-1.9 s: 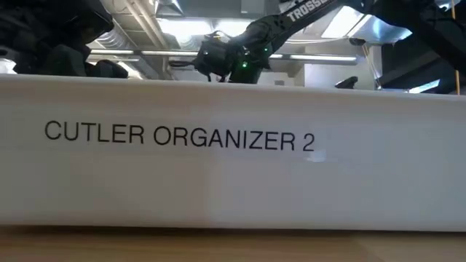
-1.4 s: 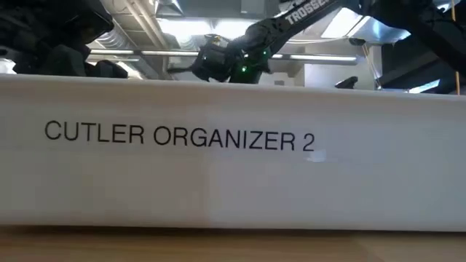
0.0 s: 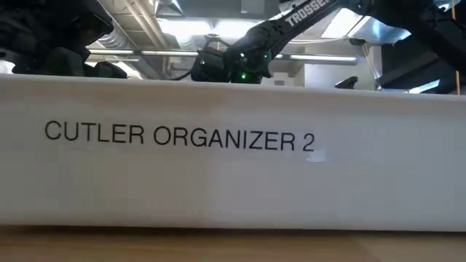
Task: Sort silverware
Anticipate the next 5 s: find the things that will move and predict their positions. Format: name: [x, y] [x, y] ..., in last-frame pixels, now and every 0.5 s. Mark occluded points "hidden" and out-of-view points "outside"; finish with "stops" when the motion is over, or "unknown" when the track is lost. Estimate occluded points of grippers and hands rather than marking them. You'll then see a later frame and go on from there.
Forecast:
white cutlery organizer: [233, 156] [233, 156] [233, 156] [233, 156] [233, 156] [233, 156] [233, 156] [233, 141] stops

